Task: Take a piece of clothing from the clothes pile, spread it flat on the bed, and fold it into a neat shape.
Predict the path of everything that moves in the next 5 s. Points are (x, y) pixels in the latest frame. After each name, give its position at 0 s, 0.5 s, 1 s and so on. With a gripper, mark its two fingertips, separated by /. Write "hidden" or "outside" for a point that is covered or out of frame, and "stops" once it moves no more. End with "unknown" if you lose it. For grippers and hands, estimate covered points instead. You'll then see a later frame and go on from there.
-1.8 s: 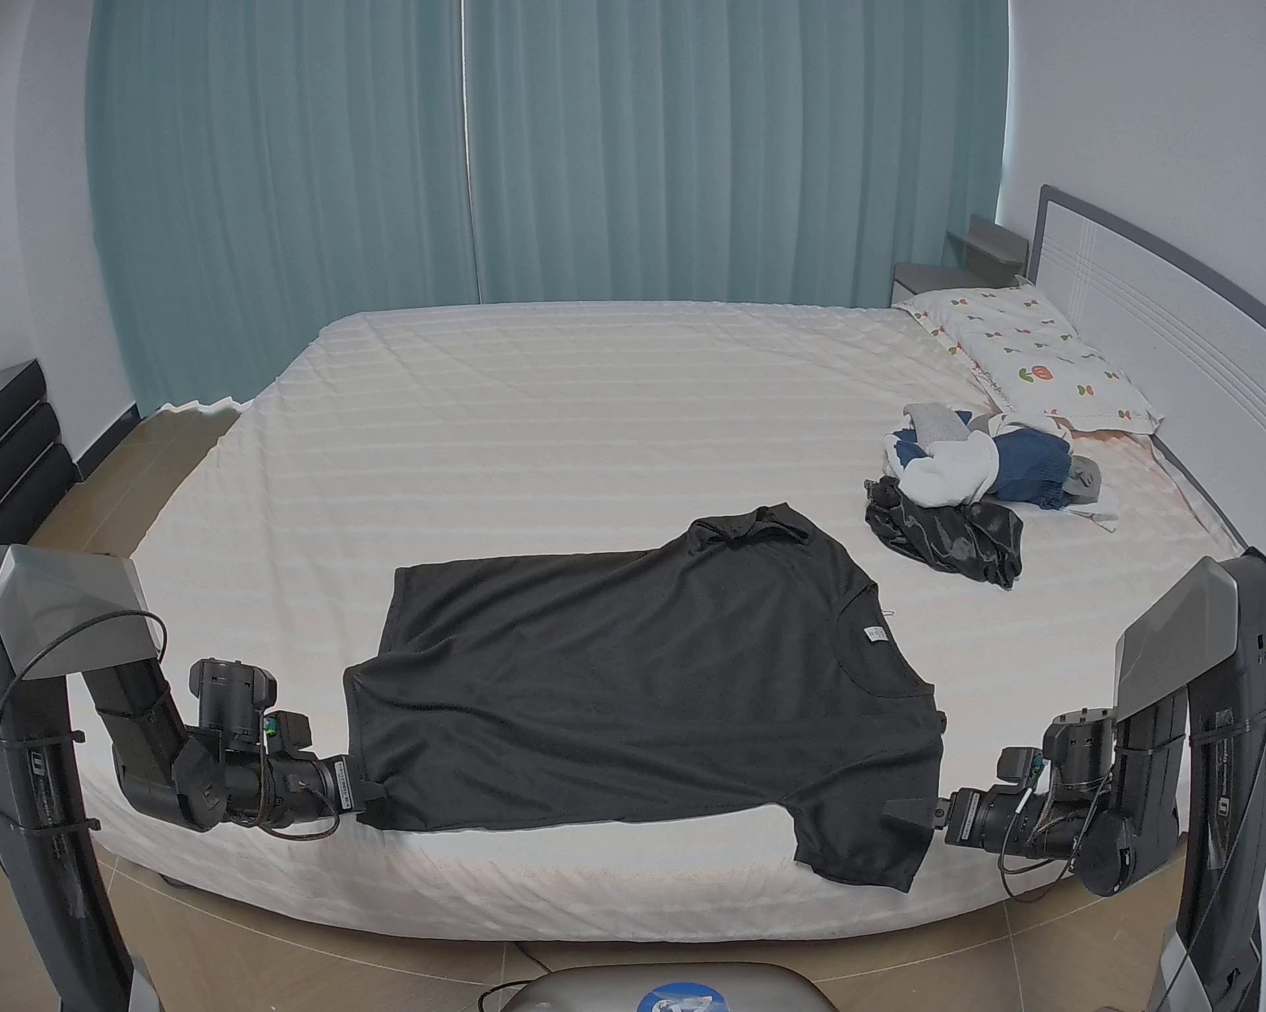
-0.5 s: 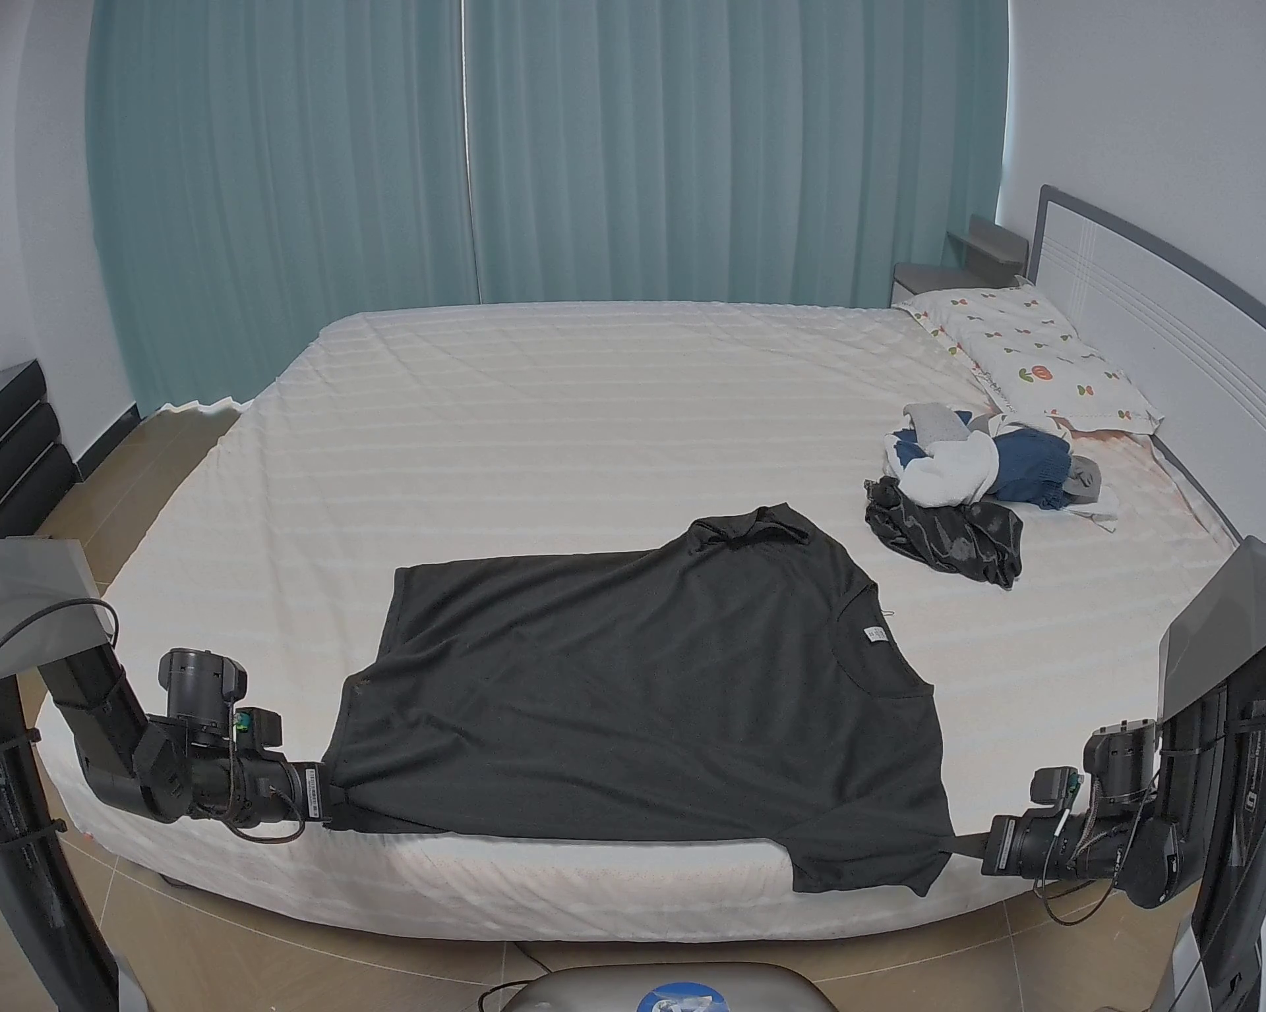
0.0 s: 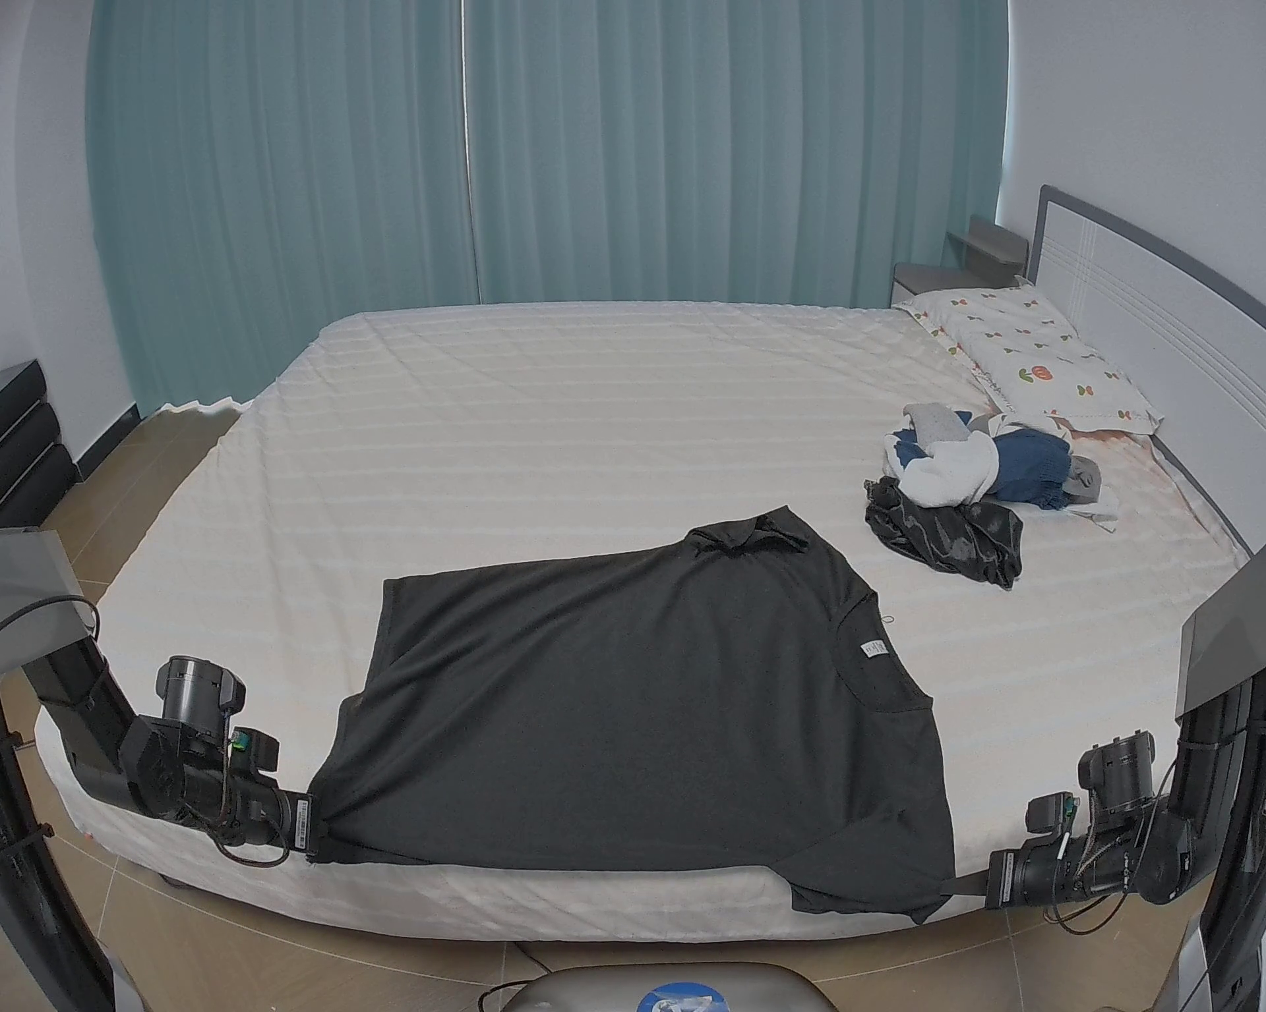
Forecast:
black t-shirt: (649, 718) (647, 735) (645, 725) (645, 702) (645, 686) (643, 680) stops
robot's left gripper: (320, 826)/(324, 827) (314, 860)/(318, 862) (313, 832)/(317, 833) (317, 775)/(321, 774) (334, 755)/(338, 754) (337, 725)/(341, 722) (326, 729)/(330, 726) (322, 729)/(326, 726) (338, 700)/(341, 696) (349, 706)/(364, 686) (338, 720)/(379, 648)
robot's right gripper: (945, 883)/(948, 882) (952, 906)/(956, 905) (956, 850)/(959, 850) (947, 765)/(949, 765) (940, 695)/(942, 696) (935, 678)/(937, 679) (949, 700)/(951, 701) (958, 705)/(960, 706) (929, 678)/(932, 679) (902, 684)/(907, 686) (897, 651)/(943, 688)

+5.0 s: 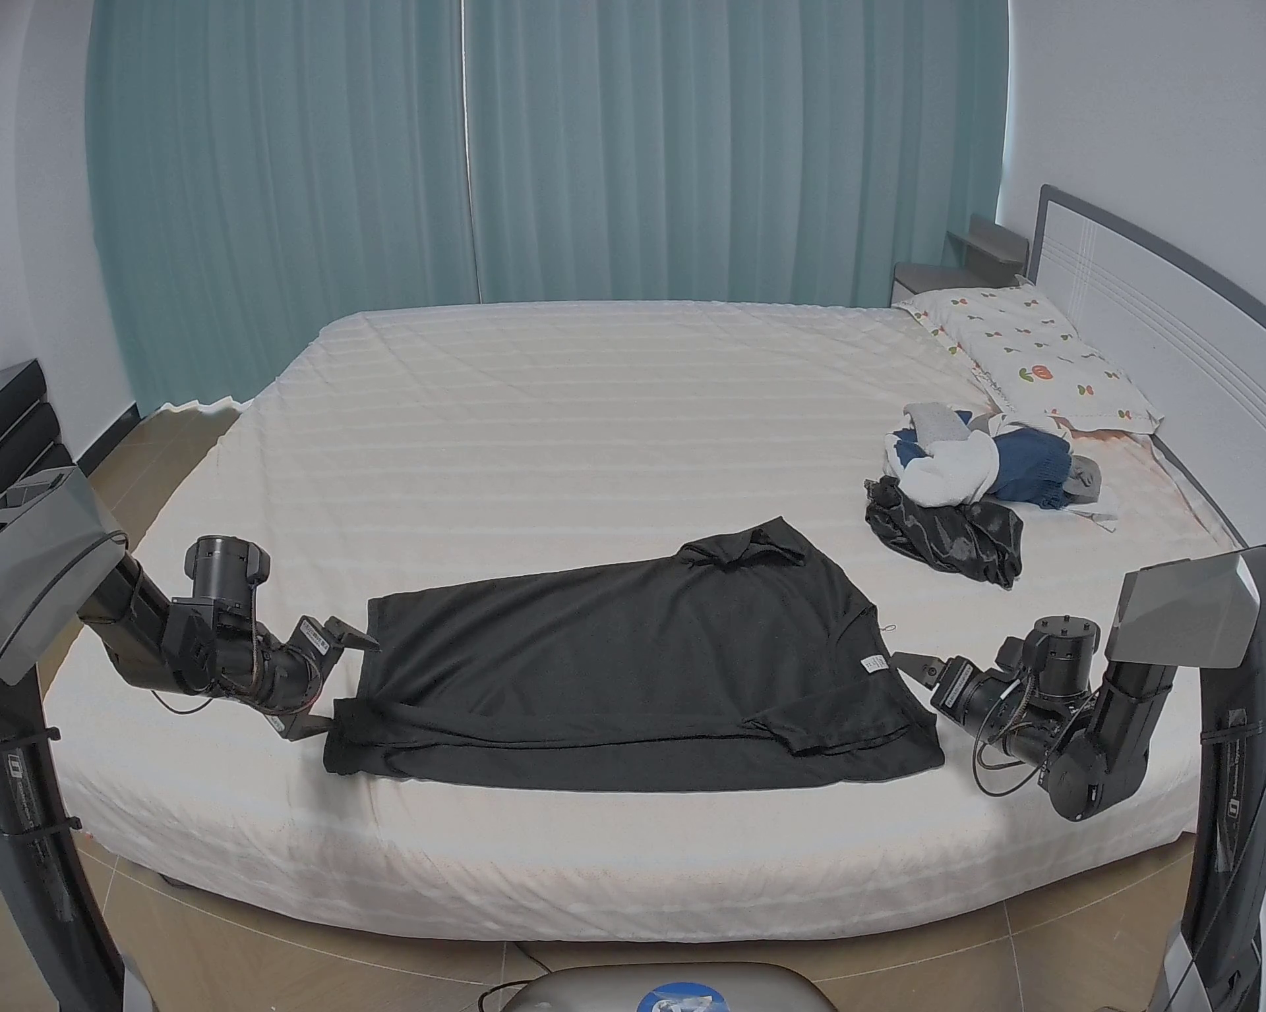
robot's left gripper: (338, 720)/(379, 648) (348, 749)/(401, 687) (349, 759)/(402, 696) (351, 755)/(401, 690) (352, 758)/(398, 691) (343, 761)/(391, 695) (349, 747)/(401, 685) (358, 741)/(412, 683) (374, 709)/(378, 705) (363, 653)/(365, 649) (361, 657)/(364, 653)
robot's right gripper: (897, 651)/(943, 688) (929, 655)/(975, 697) (910, 686)/(946, 735) (870, 689)/(905, 740) (865, 691)/(896, 749) (864, 694)/(895, 751) (862, 697)/(894, 753) (862, 697)/(894, 753) (863, 697)/(894, 754) (863, 697)/(894, 753) (867, 678)/(899, 734)

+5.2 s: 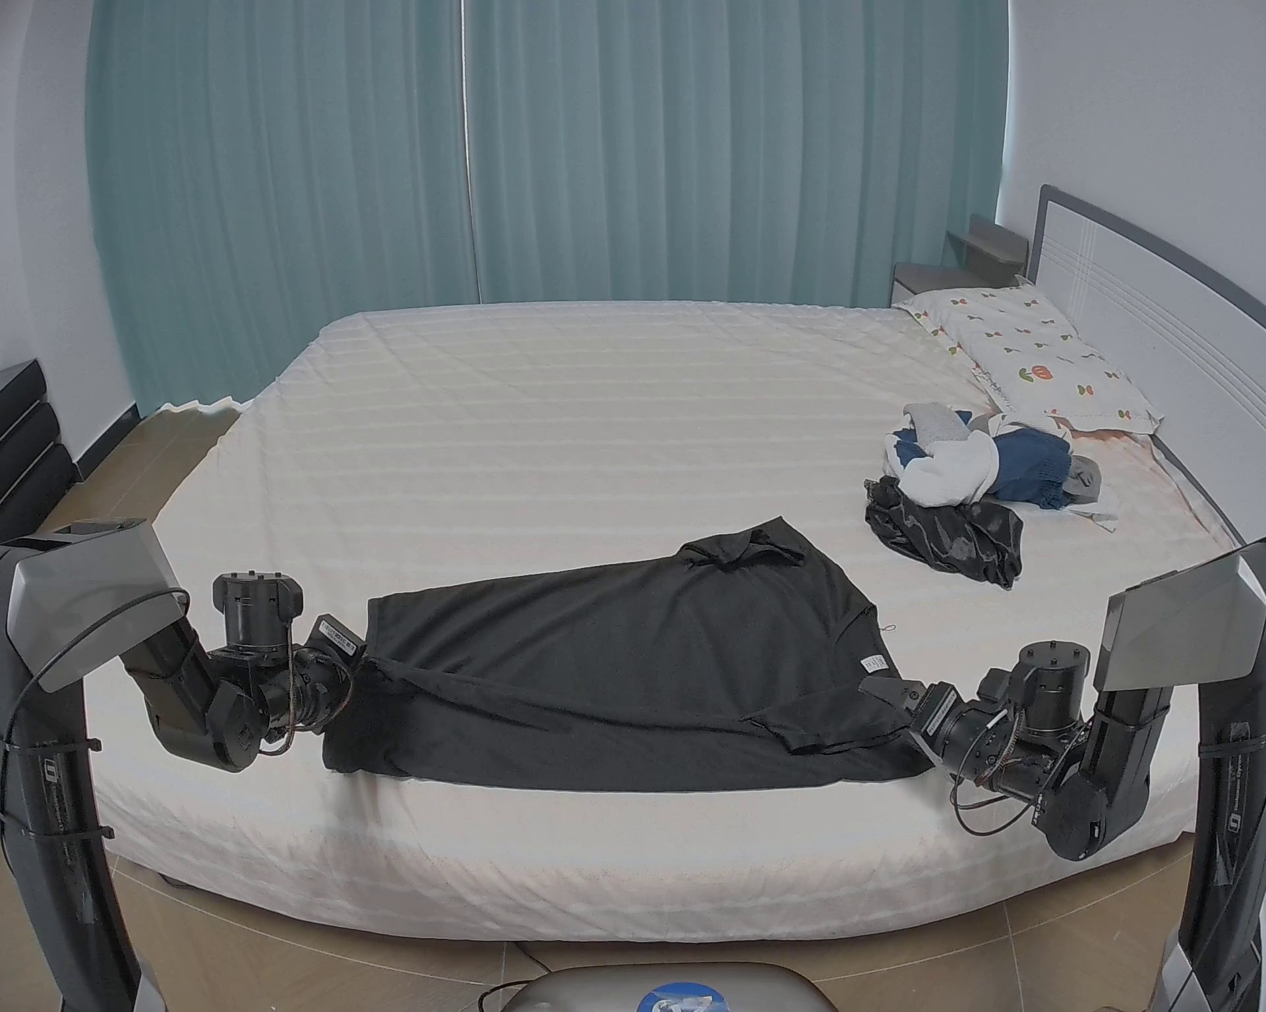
robot's left gripper: (361, 659)/(364, 655) (360, 661)/(362, 657) (357, 661)/(359, 657) (357, 662)/(359, 658) (352, 664)/(353, 660) (345, 670)/(347, 666) (335, 720)/(338, 716) (322, 733)/(326, 729) (315, 769)/(319, 766) (319, 724)/(323, 721) (343, 681)/(346, 678)
robot's right gripper: (868, 677)/(906, 726) (877, 650)/(923, 689) (854, 658)/(903, 690) (869, 672)/(882, 679) (898, 662)/(900, 664) (935, 643)/(937, 645) (958, 654)/(960, 656) (973, 687)/(975, 689) (976, 708)/(979, 709) (959, 675)/(961, 677) (923, 643)/(925, 645)

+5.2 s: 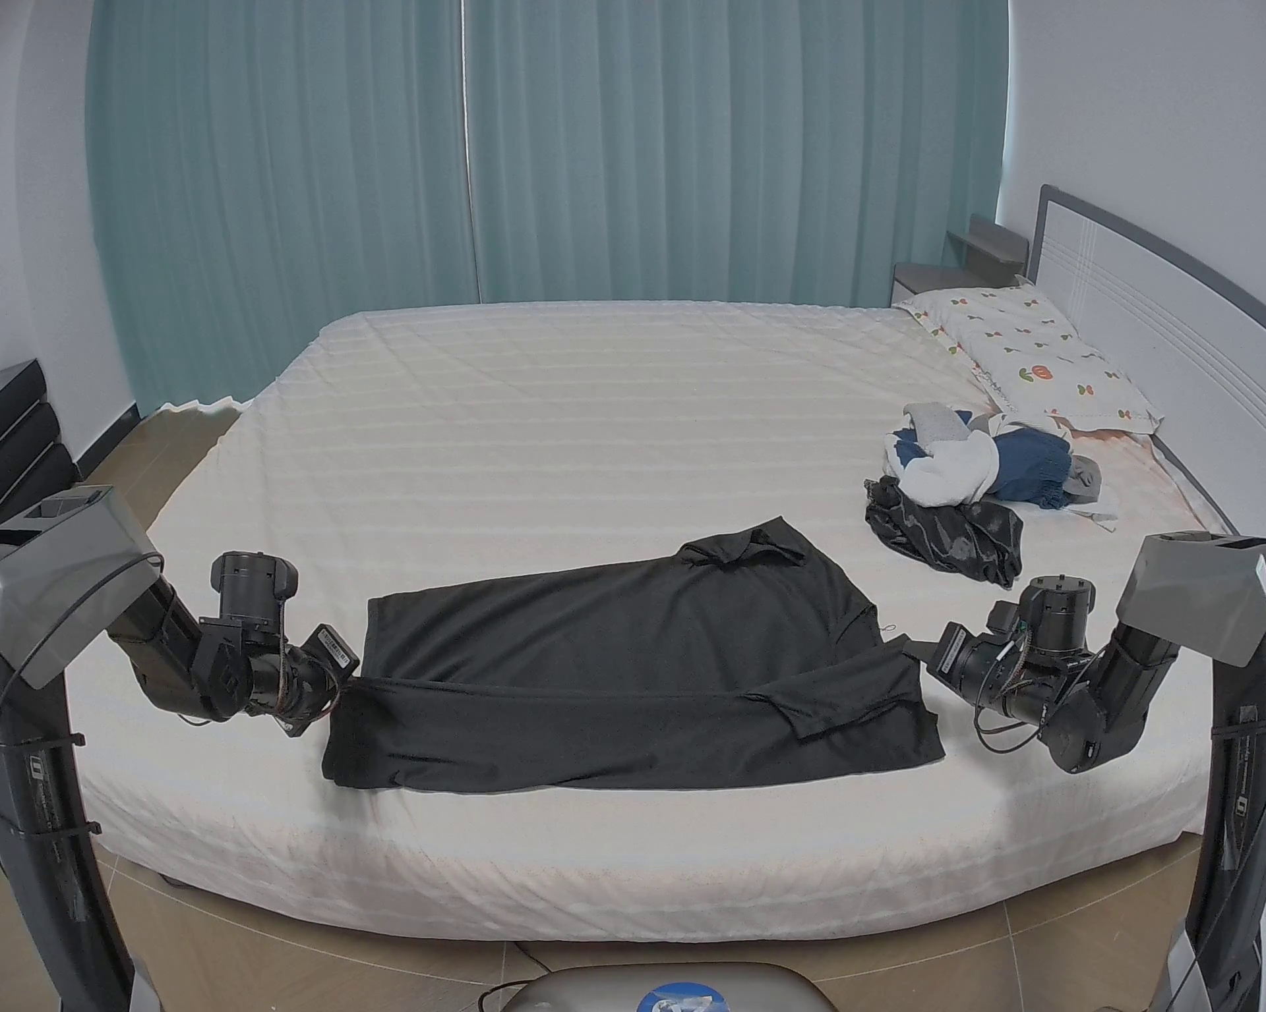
black t-shirt: (639, 670) (639, 670) (639, 670) (639, 670) (639, 676) (638, 709) (637, 741) stops
robot's left gripper: (349, 682)/(352, 679) (353, 687)/(356, 684) (341, 704)/(369, 670) (333, 719)/(376, 652) (332, 716)/(370, 646) (327, 724)/(366, 654) (326, 719)/(365, 649) (327, 719)/(366, 649) (326, 719)/(365, 649) (322, 703)/(365, 637) (332, 649)/(379, 604)
robot's right gripper: (912, 639)/(915, 641) (897, 648)/(899, 650) (872, 648)/(905, 672) (897, 615)/(926, 667) (901, 617)/(930, 668) (900, 617)/(929, 668) (899, 620)/(928, 671) stops

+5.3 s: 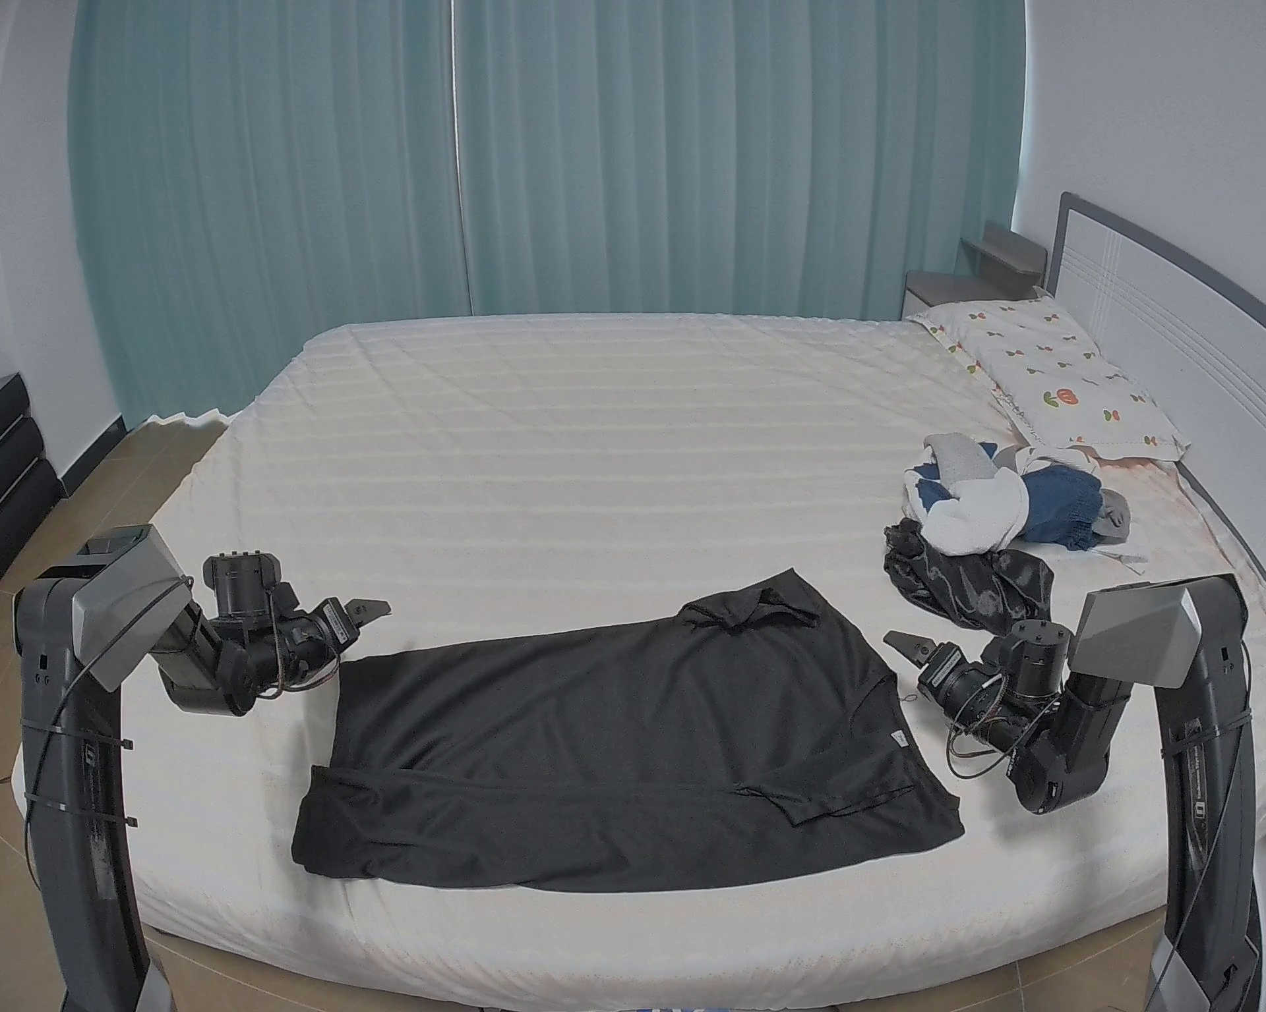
black t-shirt: (635, 747) (635, 747) (635, 733) (635, 719) (635, 741) stops
robot's left gripper: (340, 646)/(388, 608) (347, 675)/(395, 637) (344, 666)/(393, 629) (337, 651)/(386, 613) (343, 652)/(393, 614) (347, 673)/(398, 636) (365, 660)/(368, 658) (358, 644)/(361, 641) stops
robot's right gripper: (891, 630)/(923, 677) (891, 632)/(922, 679) (891, 632)/(922, 680) (891, 632)/(922, 679) (891, 632)/(922, 679) (891, 629)/(922, 677) (889, 630)/(920, 677) (857, 609)/(906, 642) (775, 571)/(833, 599) (739, 588)/(795, 624) (739, 496)/(788, 538)

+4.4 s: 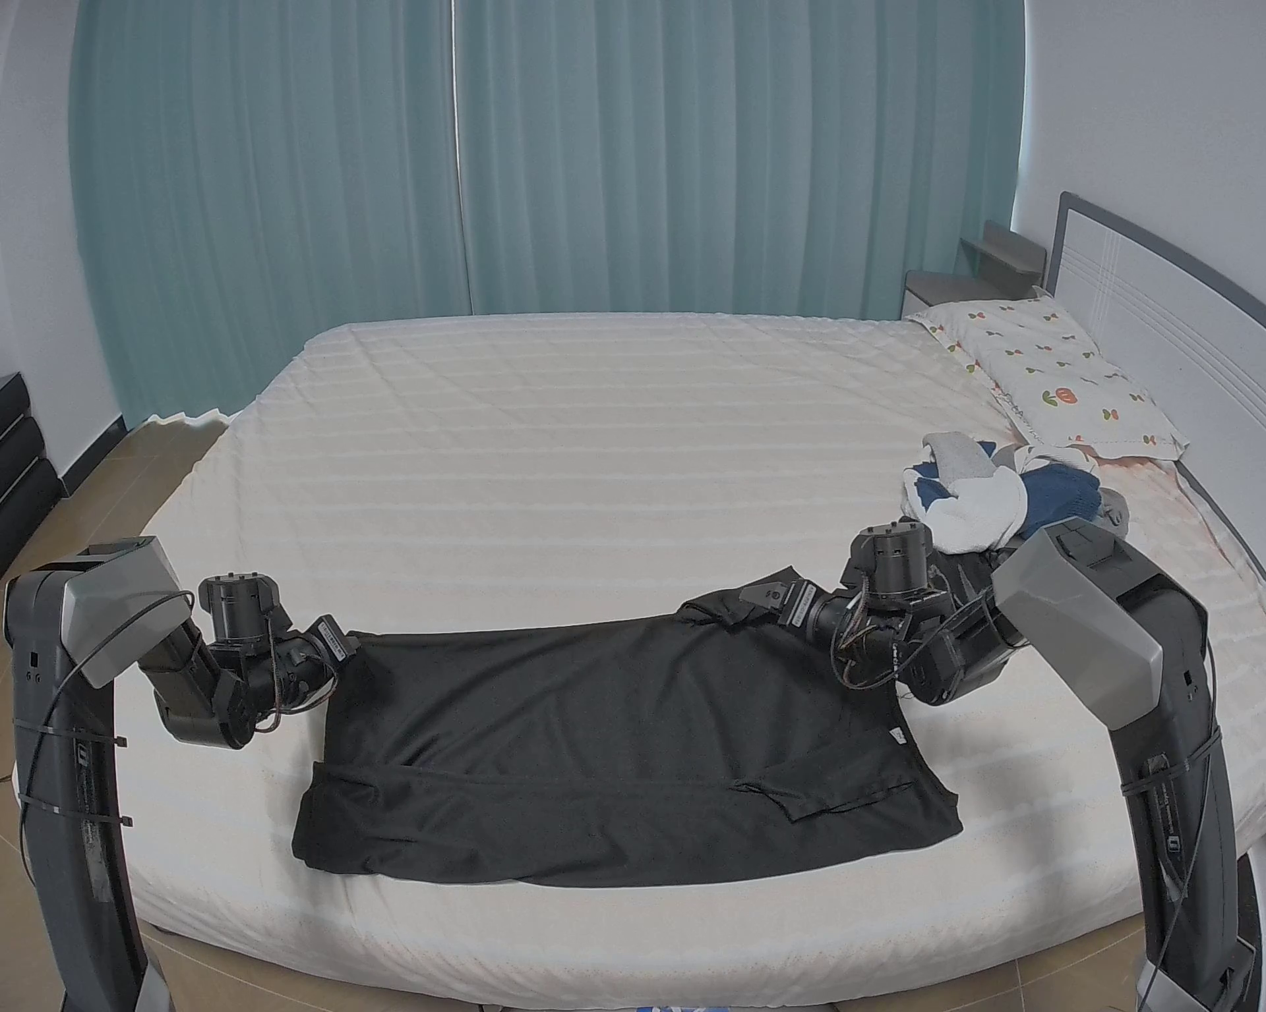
robot's left gripper: (355, 645)/(358, 642) (355, 648)/(359, 646) (355, 649)/(359, 646) (356, 650)/(359, 648) (356, 650)/(359, 647) (355, 648)/(358, 645) (350, 641)/(353, 638) (334, 620)/(337, 618) (332, 608)/(335, 606) (326, 600)/(329, 598) (333, 618)/(337, 617)
robot's right gripper: (747, 587)/(804, 622) (734, 543)/(787, 583) (763, 495)/(814, 528) (800, 547)/(852, 578) (798, 563)/(851, 592) (825, 593)/(832, 597) (840, 588)/(843, 589) (862, 581)/(865, 582) (879, 577)/(882, 578) (887, 578)/(890, 580) (884, 608)/(887, 610)

